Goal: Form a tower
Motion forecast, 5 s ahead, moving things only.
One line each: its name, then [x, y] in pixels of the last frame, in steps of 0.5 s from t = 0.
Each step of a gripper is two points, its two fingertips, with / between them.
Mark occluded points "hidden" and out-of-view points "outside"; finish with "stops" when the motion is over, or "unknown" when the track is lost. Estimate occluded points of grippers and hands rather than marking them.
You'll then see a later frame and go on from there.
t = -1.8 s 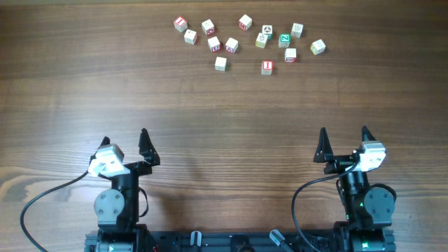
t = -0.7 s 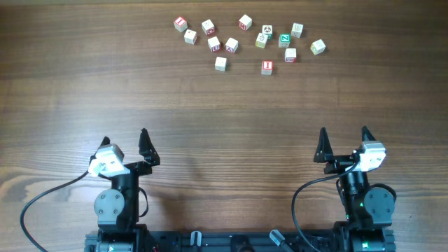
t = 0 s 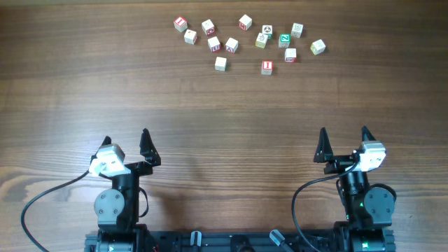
white block with red letter side: [214, 44] [214, 44] [214, 44] [214, 44] [214, 44] hidden hidden hidden hidden [257, 108] hidden
robot's left gripper: [109, 138]/[145, 130] [123, 134]/[159, 135] [151, 95]/[183, 95] [174, 41]/[210, 42] [203, 30]/[228, 29] [204, 45]/[219, 38] [198, 47]/[216, 41] [203, 51]/[210, 49] [190, 15]/[200, 13] [248, 79]/[258, 80] [238, 109]/[246, 107]

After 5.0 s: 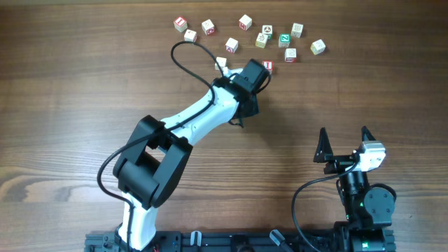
robot's left gripper: [238, 109]/[246, 107] [224, 97]/[232, 96] [236, 100]/[248, 99] [235, 100]/[246, 99] [234, 100]/[242, 99] [231, 100]/[246, 97] [218, 89]/[252, 87] [202, 85]/[237, 81] [181, 75]/[217, 67] [178, 78]/[214, 70] [171, 79]/[209, 71]

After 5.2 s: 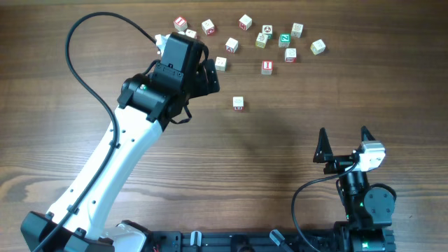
robot's left gripper: [171, 81]/[209, 73] [146, 96]/[188, 88] [95, 162]/[143, 153] [87, 176]/[136, 167] stops
robot's right gripper: [323, 129]/[361, 127] [323, 129]/[361, 127] [323, 129]/[361, 127] [323, 129]/[361, 127] [323, 128]/[361, 127] [301, 139]/[315, 136] [298, 117]/[324, 120] [298, 98]/[327, 105] [295, 75]/[325, 82] [272, 44]/[304, 50] [256, 58]/[281, 61]

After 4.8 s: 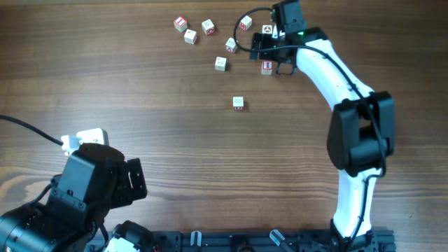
block with red letter I: [267, 67] hidden hidden [267, 67] hidden [241, 85] [238, 95] [237, 100] [238, 99] [241, 110] [243, 117]
robot's right gripper: [254, 49]/[283, 53] [255, 64]/[284, 67] [258, 74]/[287, 76] [256, 66]/[281, 67] [265, 67]/[273, 67] [268, 68]/[276, 68] [231, 96]/[239, 94] [235, 96]/[243, 94] [236, 98]/[244, 97] [234, 103]/[250, 101] [235, 105]/[252, 103]

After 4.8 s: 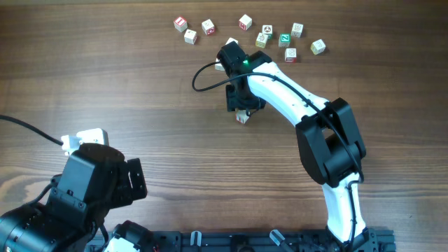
white block with red letter side: hidden hidden [244, 103] [243, 102] [239, 101] [234, 101] stops
block with red letter I: [242, 116] [244, 118] [246, 120] [246, 120] [246, 120] [245, 118] [243, 113] [242, 108] [241, 106] hidden hidden
robot's right gripper: [235, 106]/[252, 105] [237, 102]/[256, 96] [241, 103]/[251, 99] [239, 98]/[248, 98] [233, 101]/[243, 101] [226, 97]/[244, 97] [240, 103]/[261, 124] [246, 119]/[252, 125] [228, 92]/[237, 92] [235, 91]/[244, 91] [233, 98]/[241, 96]

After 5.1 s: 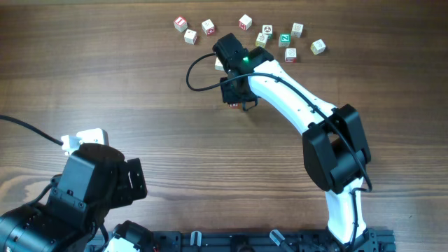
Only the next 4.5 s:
robot's right gripper: [233, 97]/[242, 95] [232, 95]/[241, 94] [229, 100]/[242, 98] [228, 98]/[246, 98] [232, 99]/[240, 99] [221, 90]/[254, 87] [263, 68]/[306, 71] [280, 39]/[311, 44] [286, 59]/[293, 59] [275, 64]/[284, 64]

